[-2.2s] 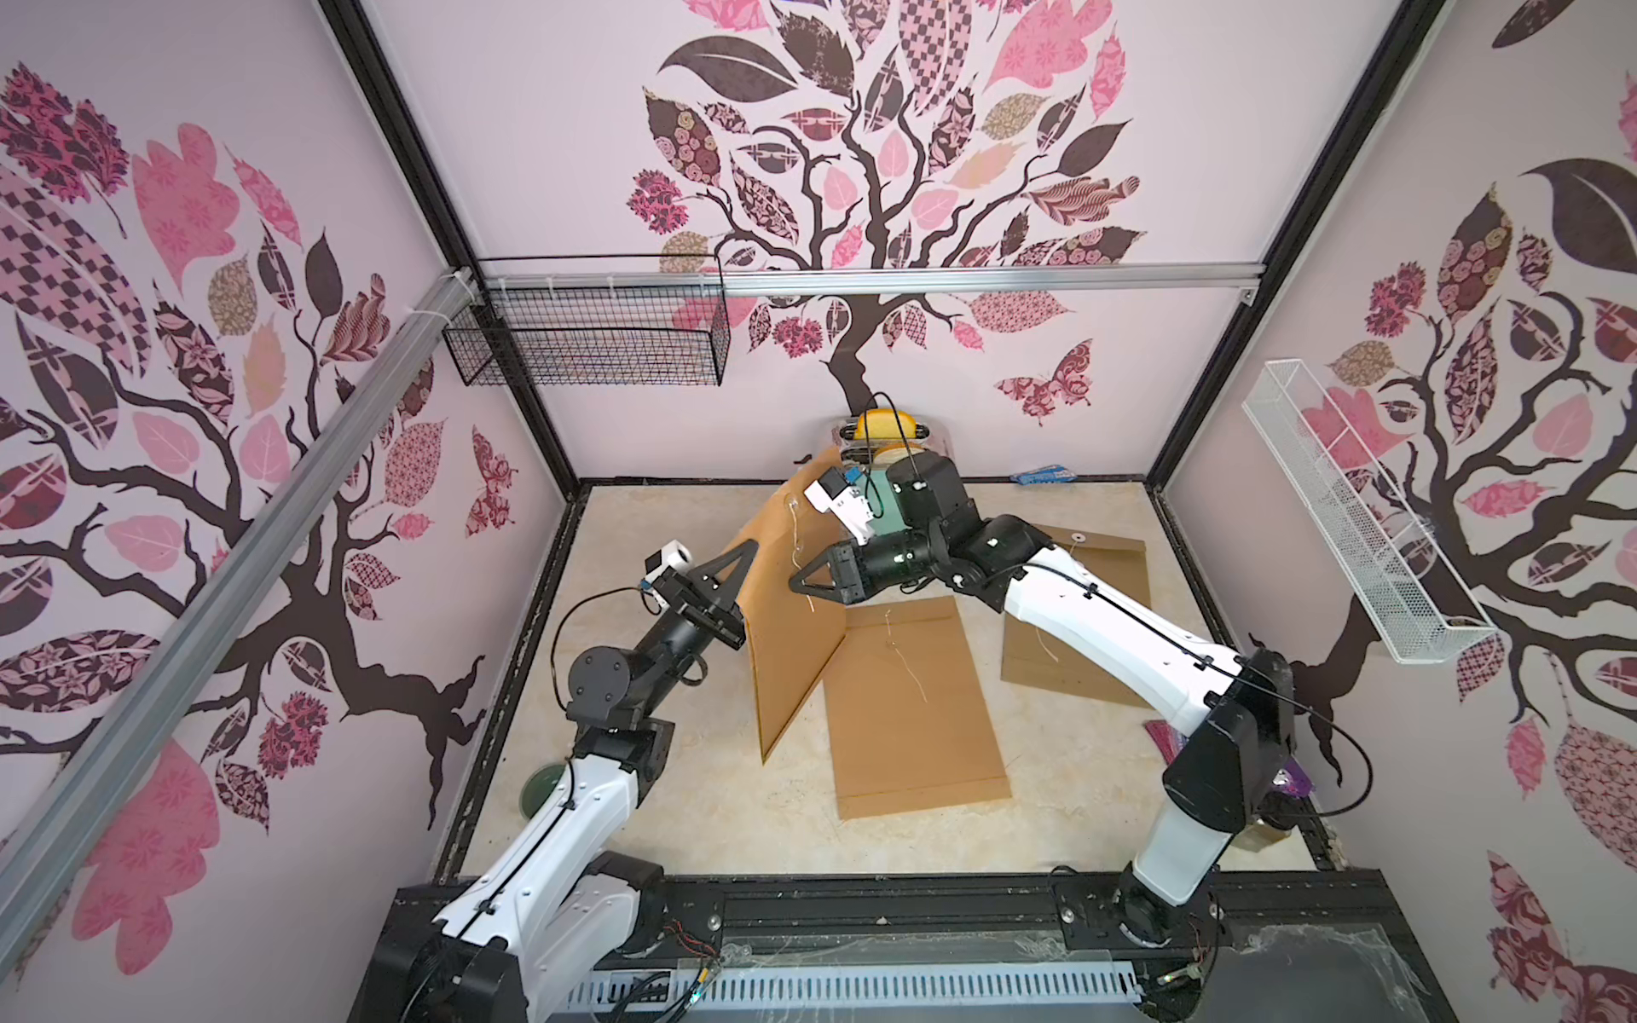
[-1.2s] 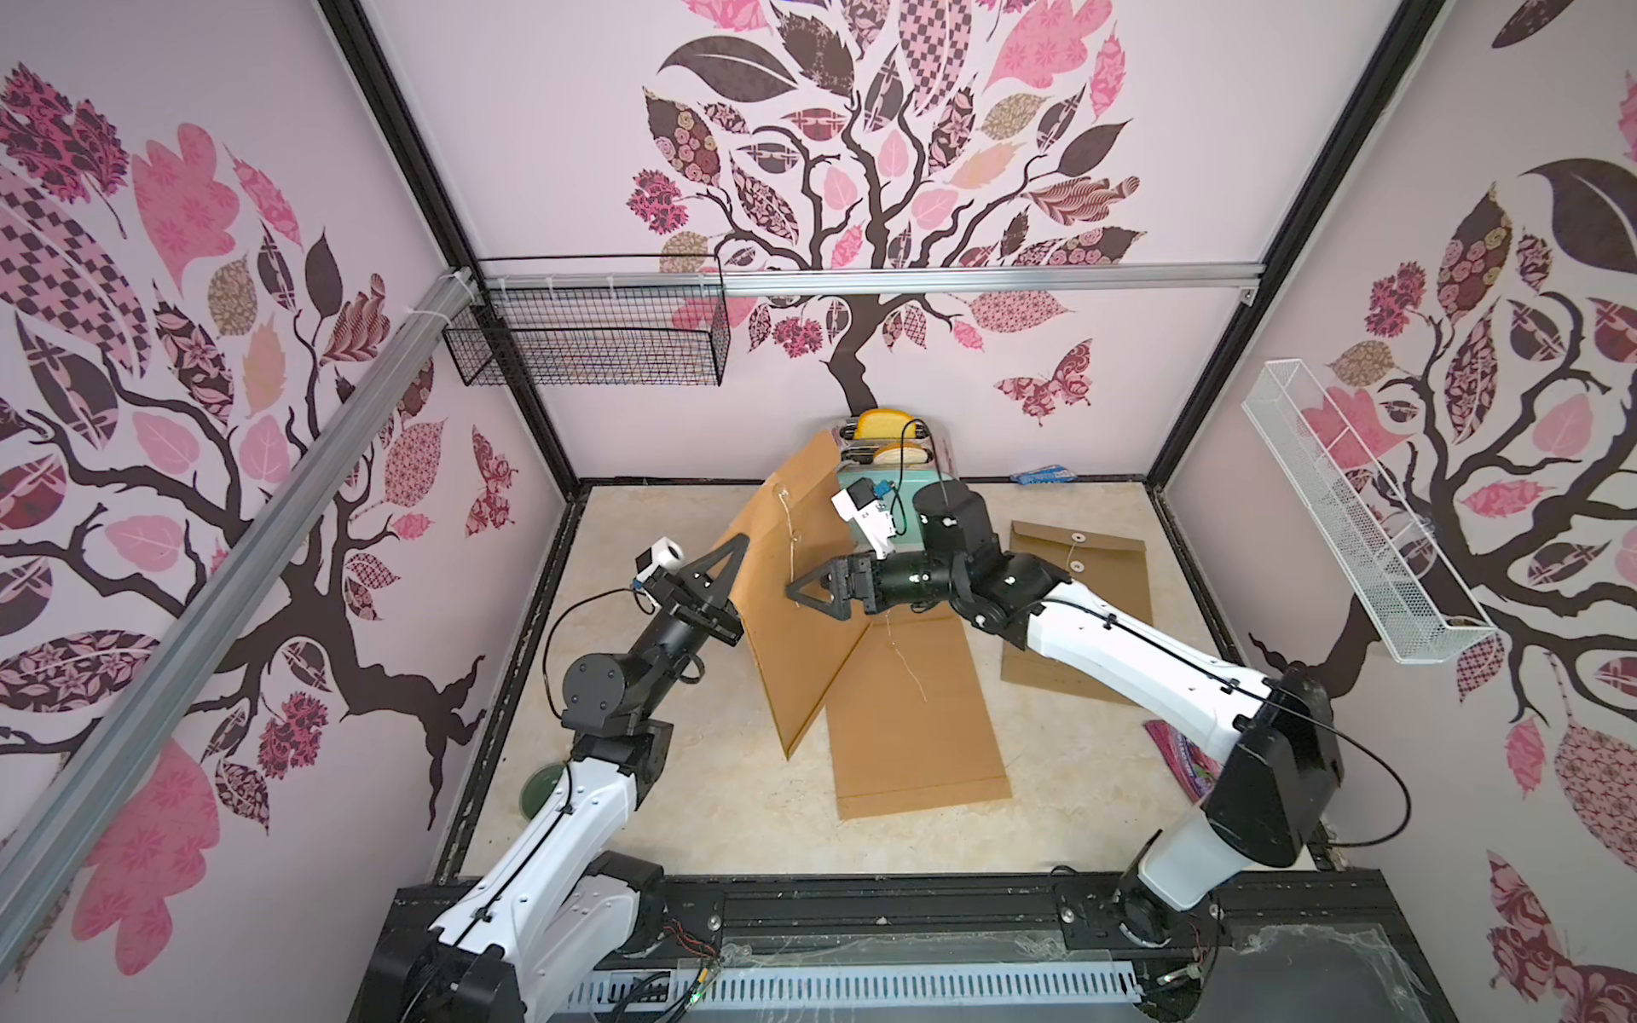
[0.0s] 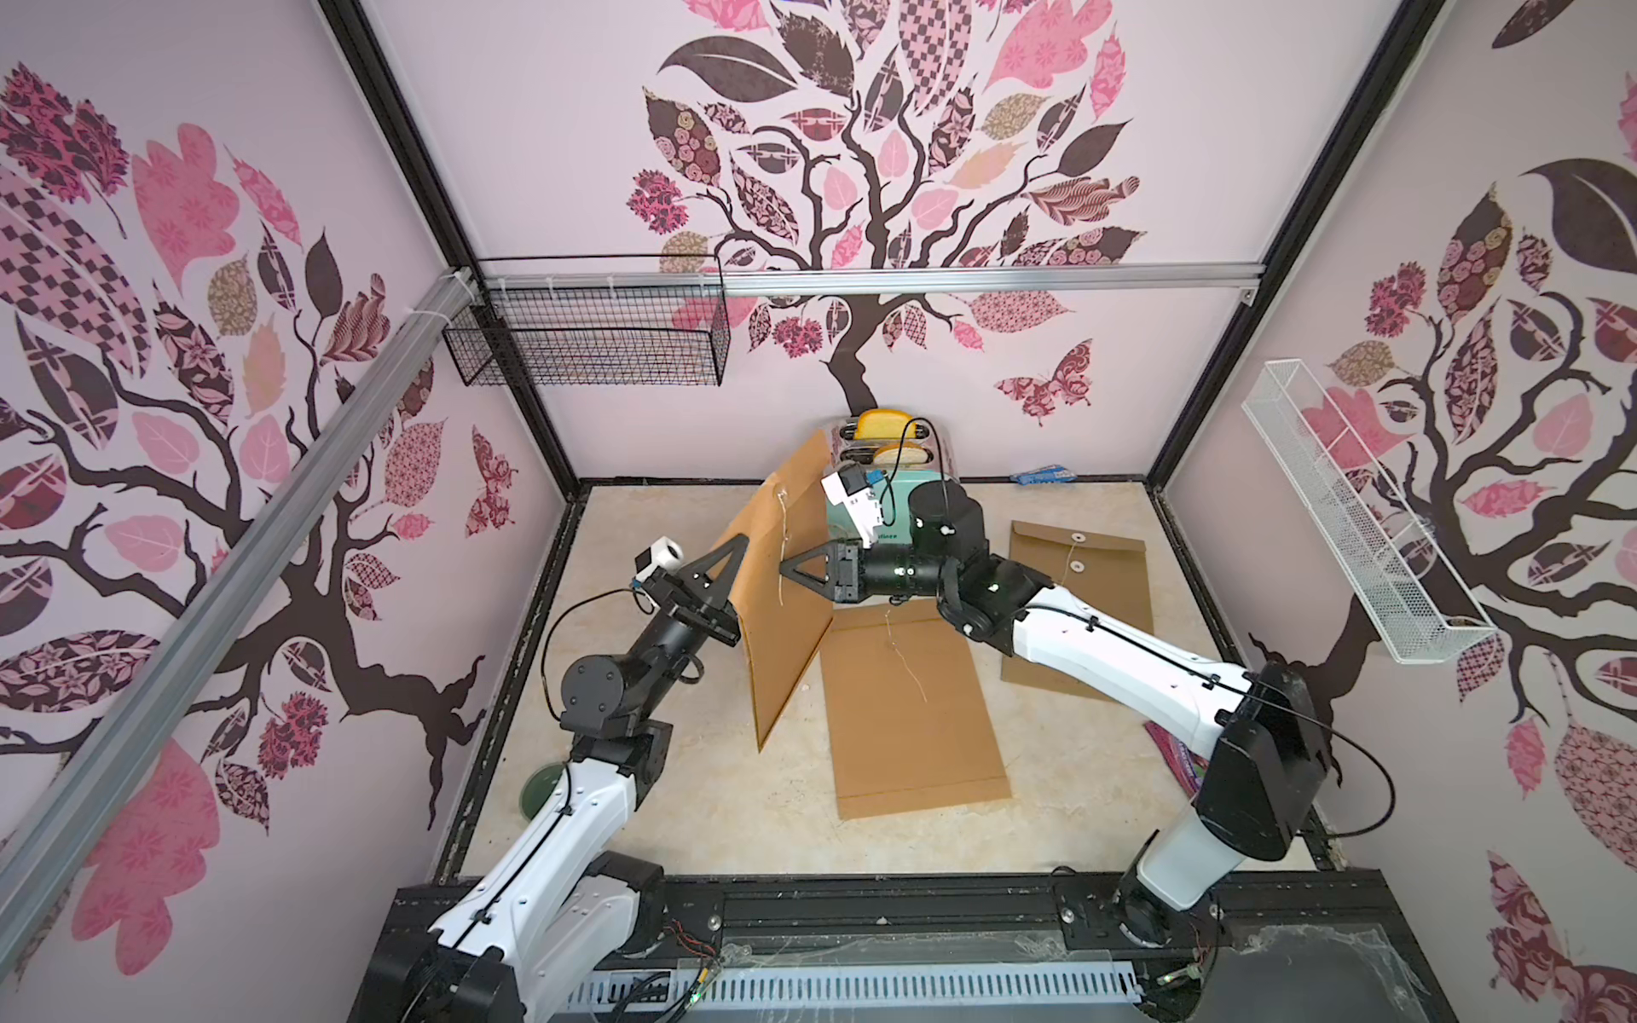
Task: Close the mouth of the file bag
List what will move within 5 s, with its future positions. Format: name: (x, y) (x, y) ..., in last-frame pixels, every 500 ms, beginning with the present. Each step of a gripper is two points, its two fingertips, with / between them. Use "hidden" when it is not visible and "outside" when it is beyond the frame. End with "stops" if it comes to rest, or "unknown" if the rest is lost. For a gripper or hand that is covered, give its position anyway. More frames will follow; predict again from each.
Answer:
brown kraft file bag with string: (785, 583) (783, 598) (781, 613) (768, 627) (750, 666) (735, 698) (728, 692) (723, 679) (721, 667) (732, 665) (734, 665)
robot's left gripper: (751, 542)/(750, 541) (748, 541)/(747, 540) (743, 556)/(742, 555) (728, 565)/(728, 564) (702, 569)/(702, 568) (677, 595)/(678, 594) (648, 600)/(649, 599) (644, 592)/(645, 591) (639, 596)/(650, 595) (604, 594)/(646, 575) (653, 584)/(680, 550)
robot's right gripper: (779, 568)/(782, 568) (774, 577)/(774, 577) (795, 571)/(796, 571) (841, 605)/(847, 604) (885, 586)/(892, 584) (906, 605)/(913, 602) (946, 622)/(954, 622) (967, 655)/(977, 657) (997, 661)/(1008, 666) (994, 656)/(1008, 663) (996, 687)/(1017, 698)

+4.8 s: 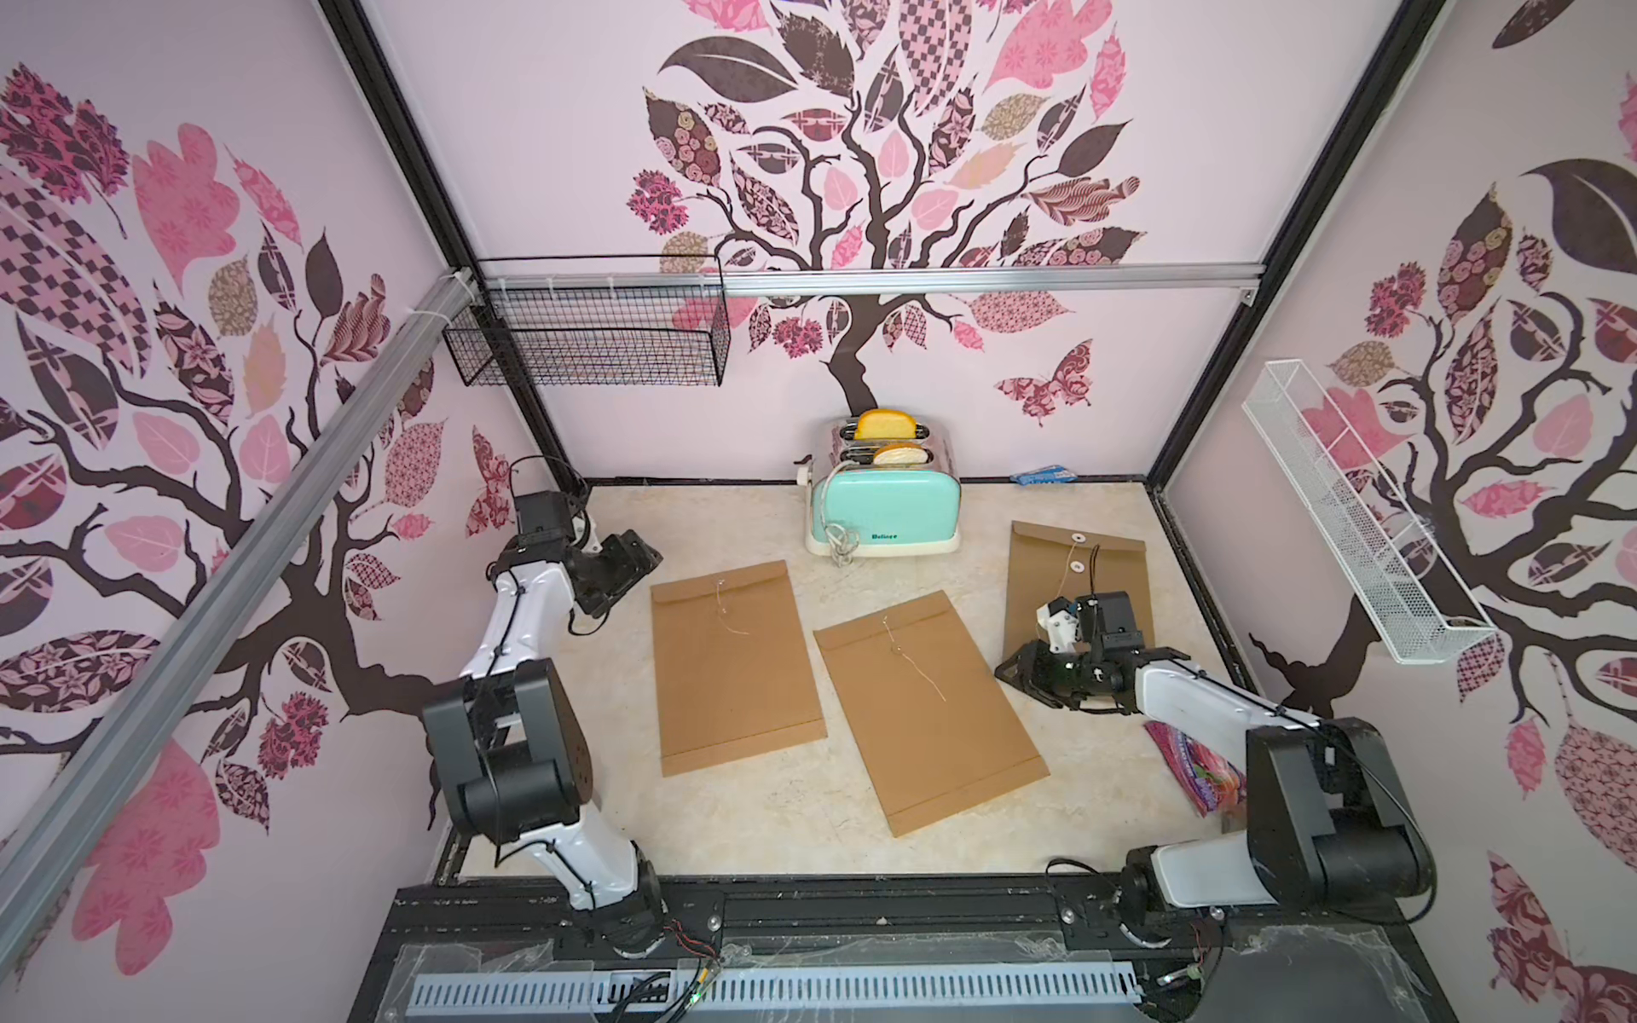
tan file bag with white buttons: (1079, 614) (1079, 614) (1079, 614) (1079, 614) (1079, 614) (1079, 614) (1079, 614) (1072, 614) (1067, 611) (1056, 606) (1045, 601)
robot's left gripper: (624, 588)/(658, 556) (709, 572)/(734, 543) (787, 573)/(812, 550) (900, 605)/(938, 591) (964, 612)/(1004, 602) (992, 622)/(1028, 608) (995, 625)/(1032, 608) (991, 628)/(1029, 609) (983, 633)/(1021, 615) stops
robot's right gripper: (995, 672)/(1012, 682) (1000, 701)/(1023, 713) (979, 725)/(1000, 736) (1053, 605)/(1087, 632) (1125, 597)/(1164, 632) (1127, 615)/(1166, 645) (1122, 620)/(1157, 647) (1113, 629)/(1146, 655) (1122, 611)/(1155, 640) (1121, 608)/(1146, 631) (1106, 606)/(1118, 621)

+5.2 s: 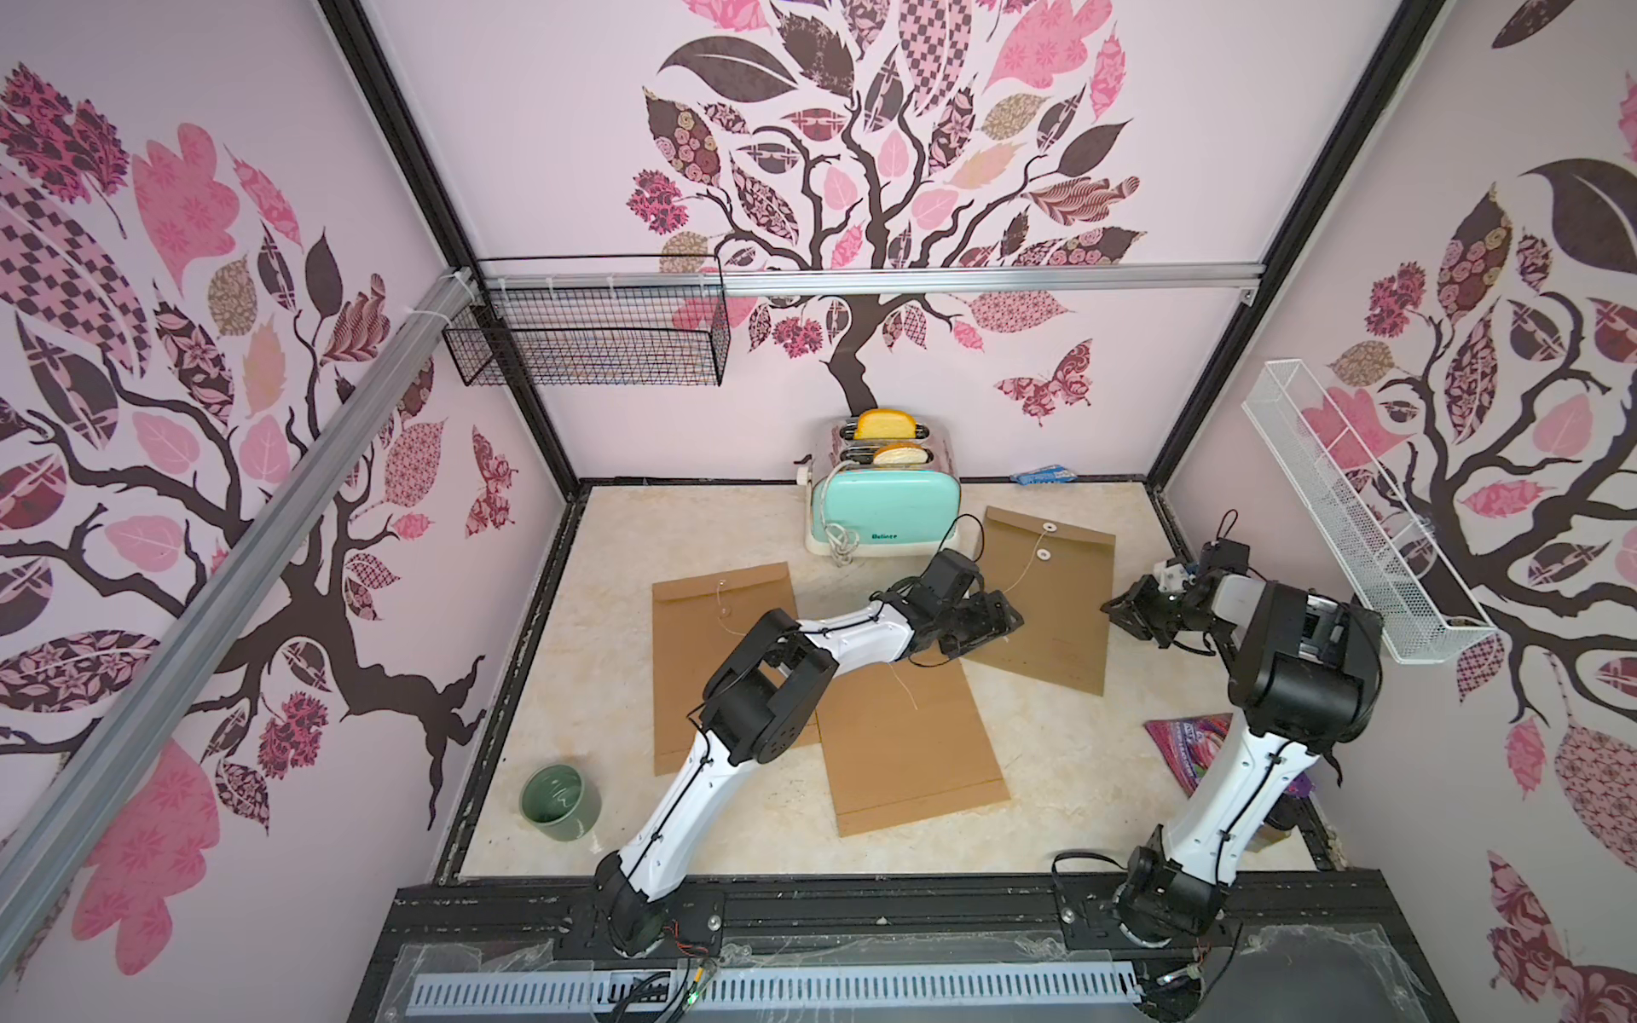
robot's left gripper: (981, 636)/(1018, 618) (982, 635)/(1017, 618) (974, 589)/(1010, 573) (953, 572)/(989, 556) (958, 598)/(993, 582) (959, 598)/(993, 582) (968, 604)/(1002, 589) (970, 606)/(1003, 591) (968, 604)/(1001, 589) (968, 602)/(996, 587) (986, 591)/(987, 590)
robot's right gripper: (1102, 607)/(1108, 615) (1105, 600)/(1106, 601) (1117, 582)/(1133, 597) (1095, 594)/(1113, 610) (1091, 596)/(1106, 608) (1102, 600)/(1103, 601) (1091, 593)/(1121, 619) (1107, 582)/(1142, 610) (1092, 592)/(1110, 604) stops

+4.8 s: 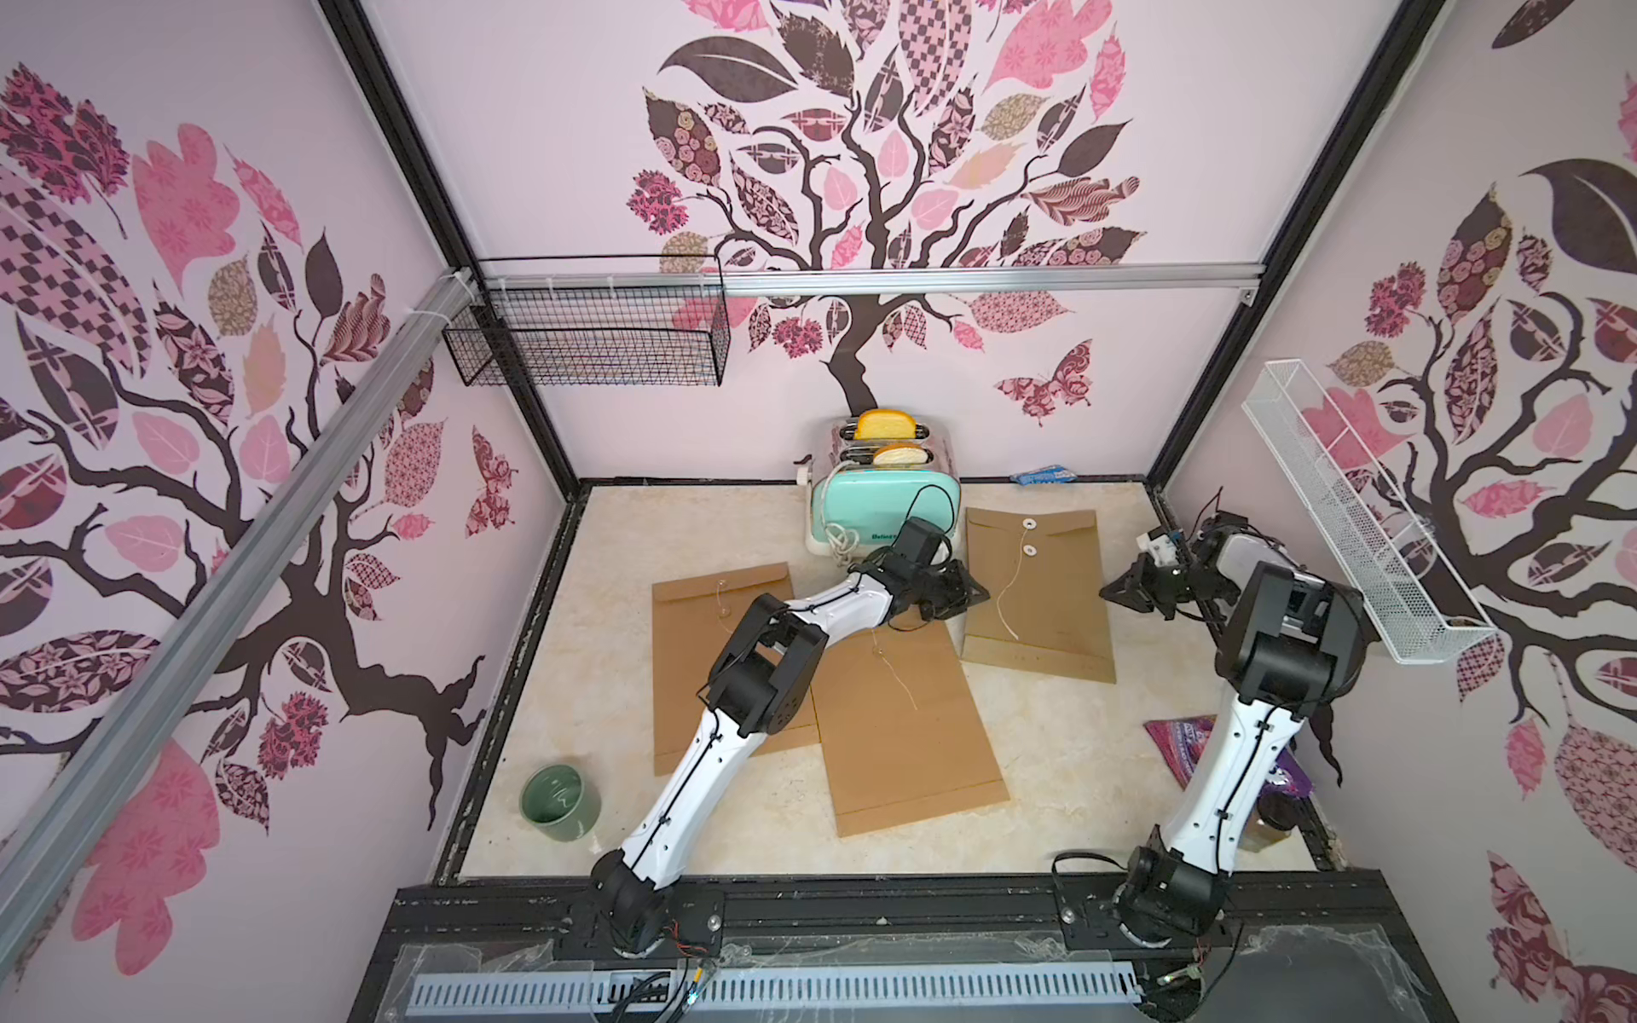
tan file bag with white buttons: (1036, 593) (1056, 588) (1074, 565) (1074, 581) (1076, 585) (1067, 568) (1059, 565) (1069, 560) (1064, 556) stops
robot's left gripper: (976, 597)/(985, 592) (998, 588)/(998, 588) (1031, 547)/(1031, 547) (1003, 576)/(1003, 576) (992, 581)/(992, 581) (977, 570)/(978, 571) (969, 568)/(970, 568) stops
robot's right gripper: (1099, 593)/(1100, 594) (1115, 578)/(1125, 588) (1136, 564)/(1154, 590) (1159, 508)/(1165, 530) (1179, 478)/(1175, 499) (1188, 454)/(1182, 473) (1209, 444)/(1197, 466) (1175, 439)/(1171, 457) (1209, 414)/(1195, 435) (1181, 417)/(1175, 436) (1153, 432)/(1151, 441)

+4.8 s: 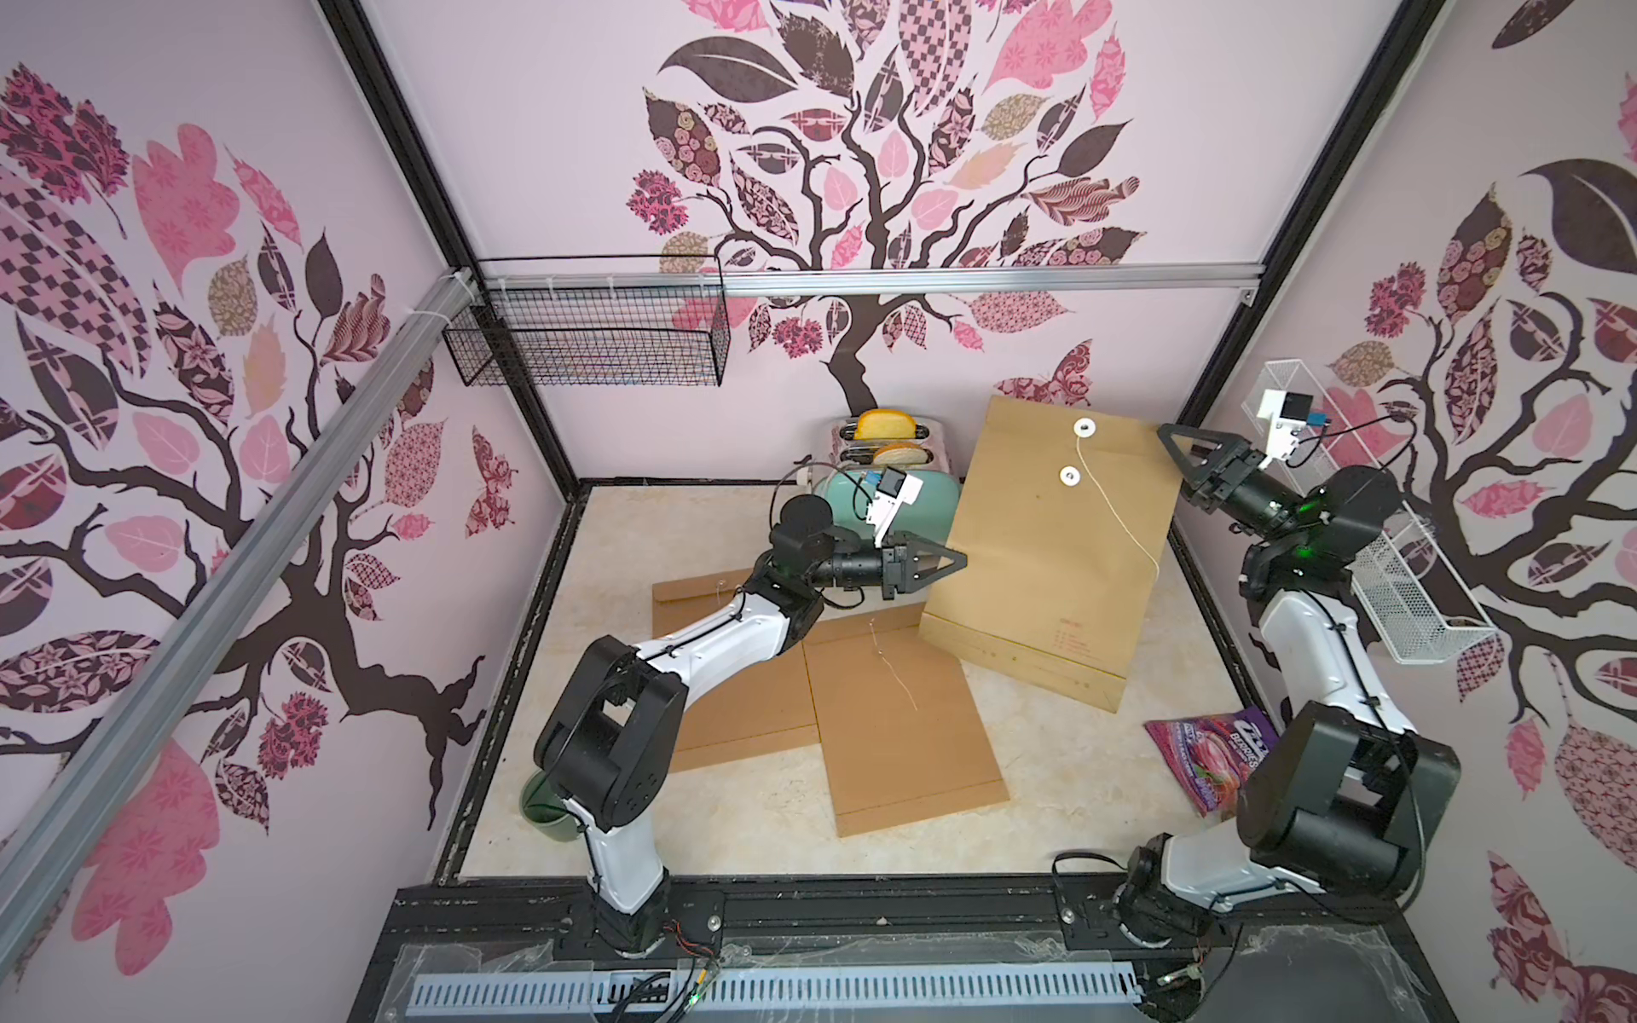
tan file bag with white buttons: (1056, 550) (1056, 550) (1081, 539) (1073, 533) (1032, 541) (1005, 550) (999, 557) (992, 563) (987, 560) (966, 567) (944, 581)
robot's left gripper: (963, 558)/(963, 559) (963, 557)/(963, 558) (934, 537)/(947, 546) (898, 429)/(910, 453) (887, 402)/(885, 424) (910, 435)/(904, 453) (931, 450)/(927, 460) (927, 460)/(925, 464) (923, 463)/(922, 463) (910, 462)/(910, 462) (908, 480)/(909, 480)
robot's right gripper: (1162, 427)/(1158, 441) (1152, 436)/(1151, 438) (1149, 434)/(1148, 434) (1137, 417)/(1136, 418) (1114, 412)/(1114, 412) (1080, 420)/(1079, 420) (1069, 428)/(1069, 427) (1064, 438)/(1063, 438) (1062, 442)/(1061, 441) (1069, 465)/(1081, 462) (1069, 521)/(1090, 510)

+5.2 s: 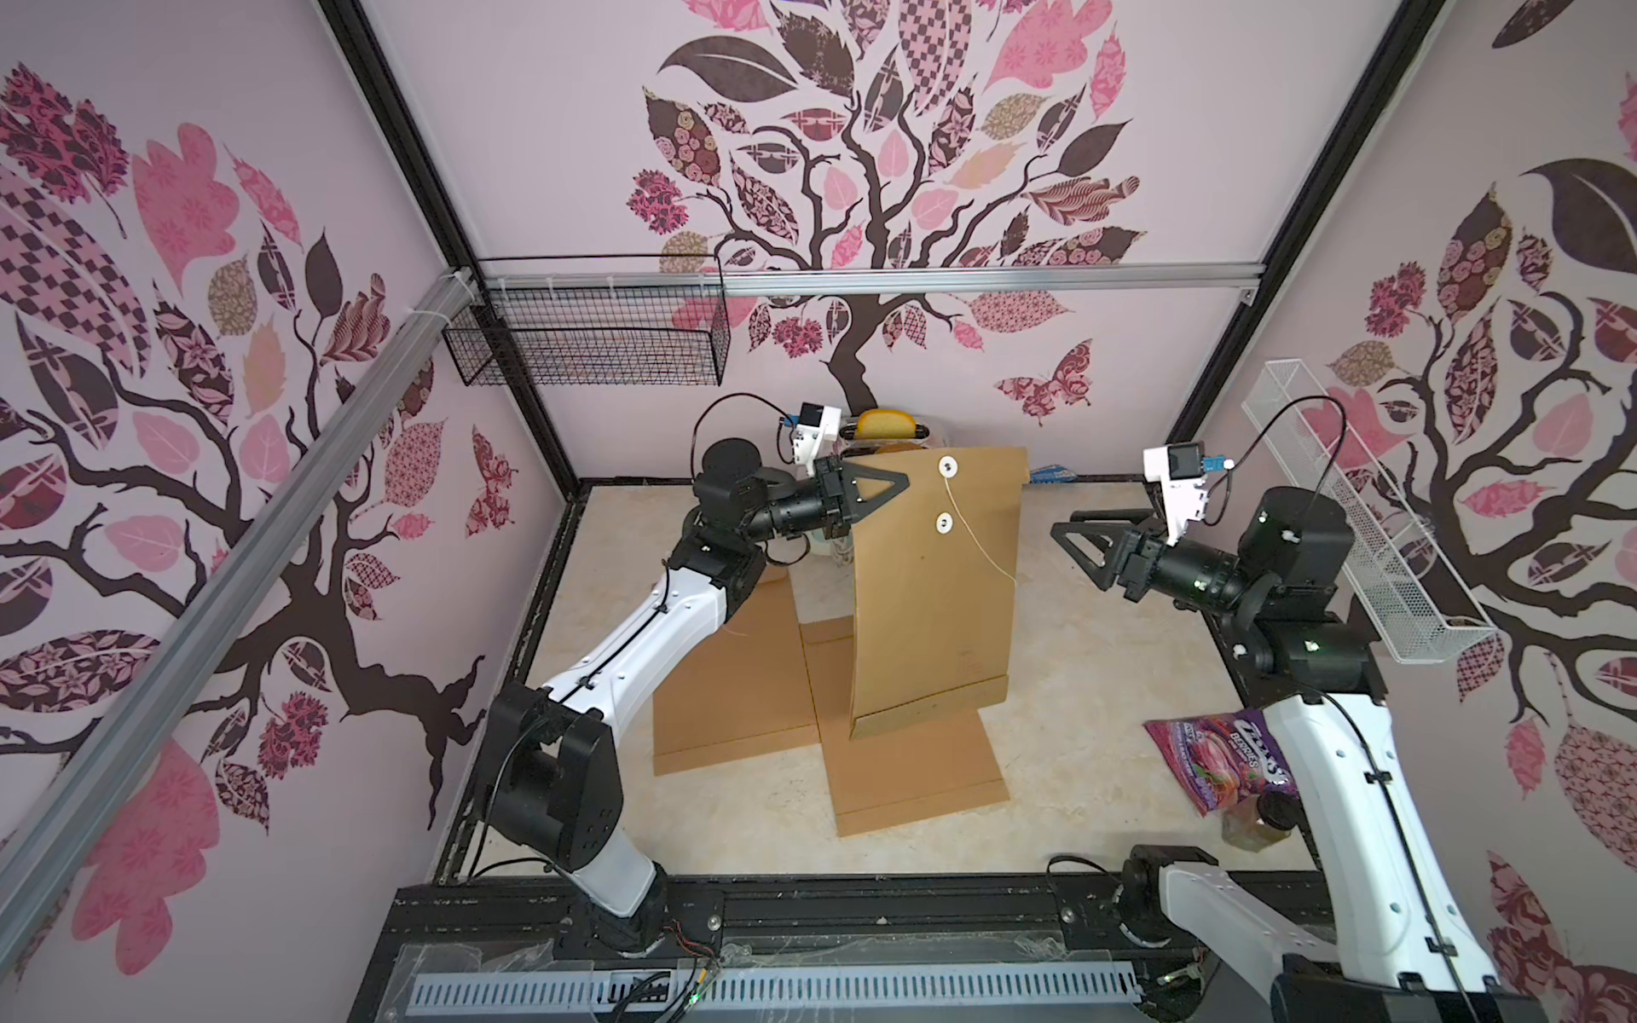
robot's right gripper: (1052, 528)/(1070, 518) (990, 548)/(1007, 519) (976, 519)/(985, 490) (958, 519)/(961, 495) (958, 528)/(961, 504) (948, 536)/(945, 518) (950, 543)/(945, 527) (948, 565)/(941, 551) (948, 583)/(942, 572) (951, 601)/(947, 593) (951, 611)/(948, 604)

